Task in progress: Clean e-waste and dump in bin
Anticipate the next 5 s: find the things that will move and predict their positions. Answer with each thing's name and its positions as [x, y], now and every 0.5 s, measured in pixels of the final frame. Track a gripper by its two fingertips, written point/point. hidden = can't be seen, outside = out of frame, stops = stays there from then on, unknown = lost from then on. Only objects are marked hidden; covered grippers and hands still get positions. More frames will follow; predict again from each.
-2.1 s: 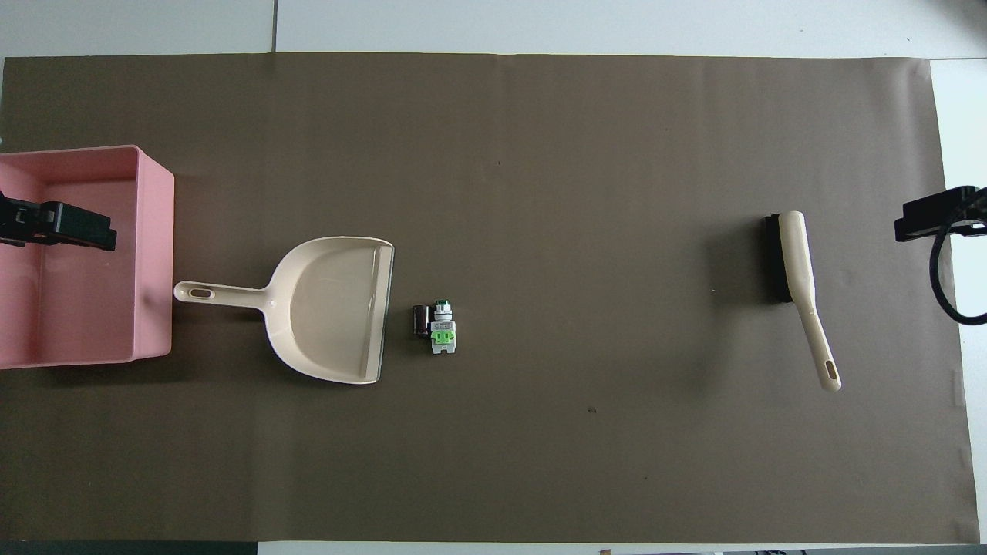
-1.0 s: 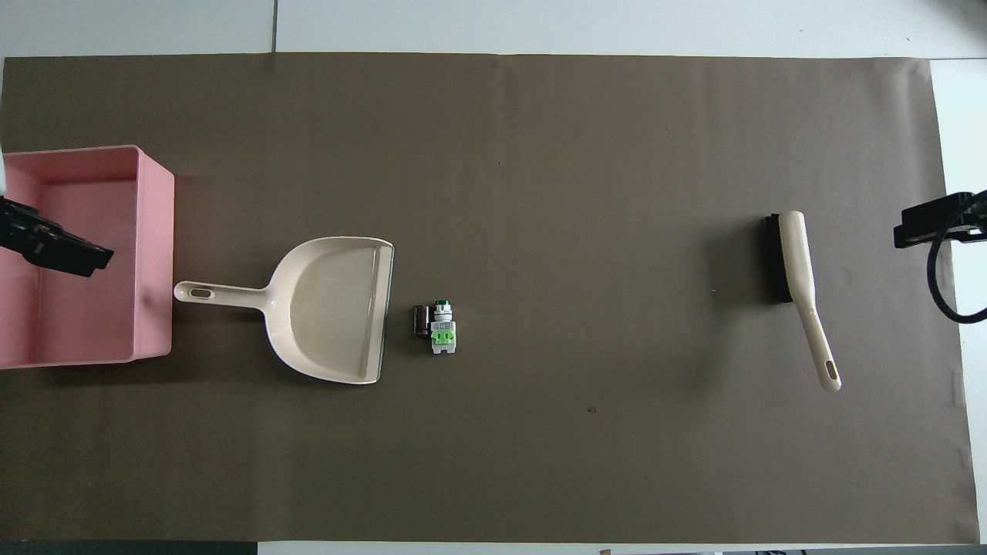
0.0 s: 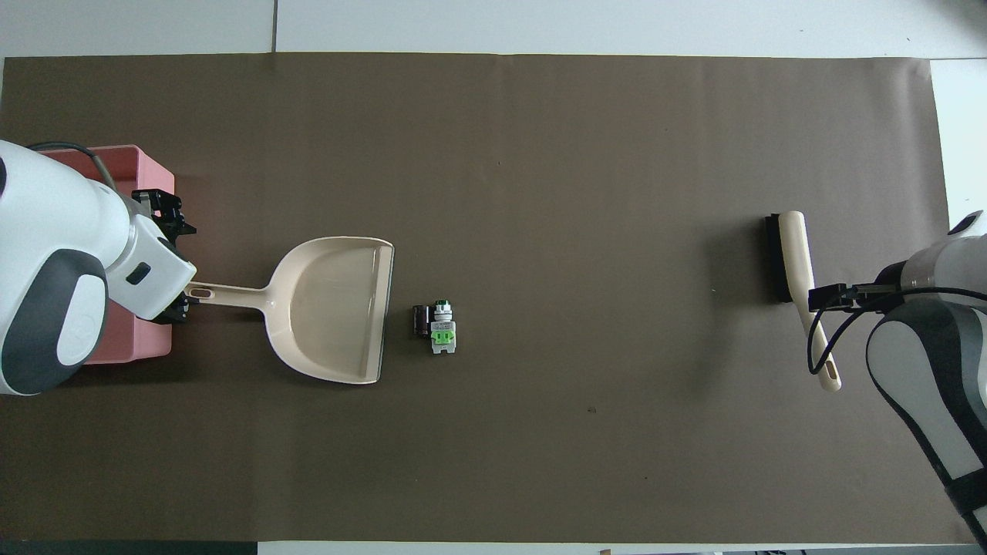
beige dustpan: [313, 307] [313, 307] [313, 305] [310, 292] [306, 297] [303, 312] [309, 325] [313, 328] [314, 330] [320, 326] [311, 316]
beige hand brush: [802, 290] [802, 290] [802, 290] [799, 289] [755, 288] [692, 287] [570, 337] [488, 355] [417, 367] [351, 363] [360, 358]
green and grey push-button switch: [443, 328] [443, 328] [443, 328] [443, 328] [443, 328] [443, 328] [443, 328] [443, 328] [395, 340] [326, 348] [314, 337]
small black electronic component: [421, 321] [421, 321] [421, 321] [421, 321] [421, 321] [421, 321] [421, 321] [421, 321] [383, 311] [324, 294] [308, 282]
robot's left gripper: [189, 295]/[187, 231] [218, 304]/[217, 248] [237, 318]/[236, 266] [240, 300]/[239, 280] [204, 290]/[206, 269] [220, 314]/[222, 293] [230, 330]/[232, 309] [235, 334]/[236, 313] [235, 335]/[237, 315] [245, 333]/[246, 313] [241, 324]/[242, 304]
robot's right gripper: [876, 306]/[813, 305] [850, 328]/[793, 328] [848, 331]/[796, 333] [822, 332]/[804, 333] [807, 329]/[792, 329] [729, 326]/[712, 327] [575, 383]/[558, 382] [490, 397]/[474, 396] [434, 404]/[418, 405] [355, 406]/[338, 408] [369, 406]/[351, 407]

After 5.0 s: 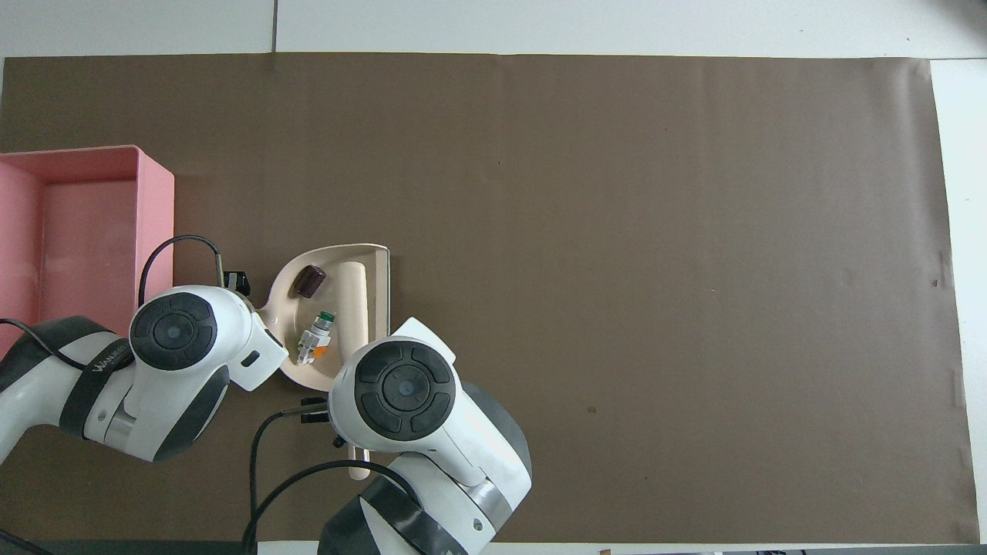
beige dustpan: [311, 316] [294, 308] [152, 274] [43, 277] [0, 273] hidden hidden hidden hidden hidden [57, 242]
beige hand brush: [355, 361] [516, 280] [731, 221] [784, 232] [788, 247] [791, 270] [796, 284] [797, 287] stops
green and grey push-button switch: [315, 338] [295, 329] [167, 299] [54, 302] hidden hidden hidden [72, 318] stops
small black electronic component: [308, 282] [293, 276] [216, 273] [88, 264] [42, 267] hidden hidden hidden hidden hidden hidden
robot's left gripper: [241, 324]/[242, 304] [217, 315]/[217, 293] [61, 289]/[60, 264] outside outside outside outside outside outside outside outside
robot's right gripper: [367, 406]/[348, 408] [527, 333]/[506, 330] [749, 273]/[730, 271] [818, 278]/[801, 278] [802, 288]/[786, 288] [810, 316]/[793, 316] [810, 328]/[793, 327] [810, 331]/[794, 330] [819, 334]/[803, 334] [822, 335]/[802, 335] [852, 296]/[790, 300]

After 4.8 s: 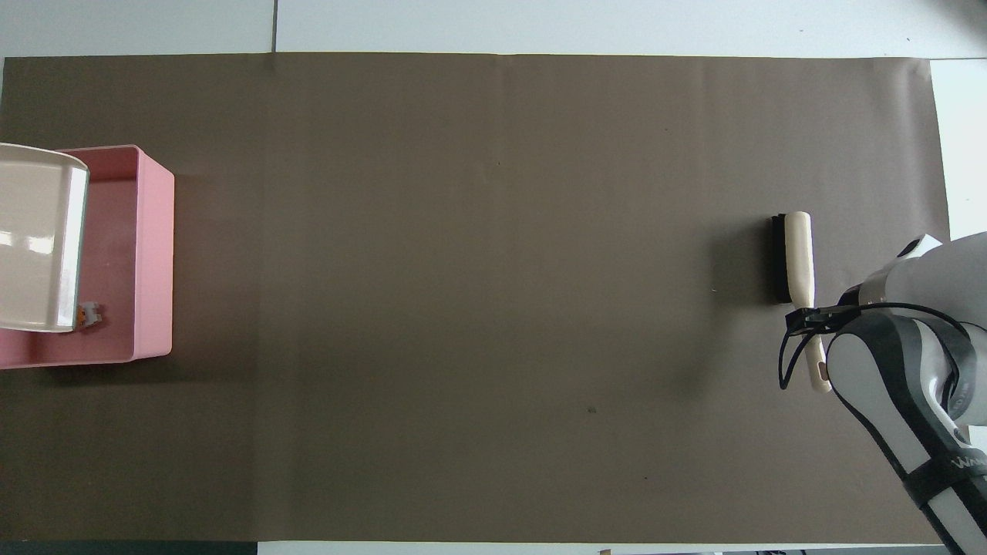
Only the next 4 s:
beige dustpan: [0, 234] [126, 252] [249, 278] [286, 284] [312, 286] [320, 286] stops
robot's left gripper: outside [25, 251]/[29, 225] [176, 276]/[180, 254] [216, 285]/[219, 264] [249, 286]/[251, 266] [251, 286]/[254, 264] [219, 317]/[207, 261] [200, 301]/[144, 272] [138, 251]/[62, 246]
robot's right gripper: [836, 326]/[795, 327] [877, 252]/[809, 257] [962, 248]/[876, 242] outside/[934, 232] outside/[918, 233] outside/[920, 233] outside/[914, 235] outside/[908, 244] outside/[907, 244]

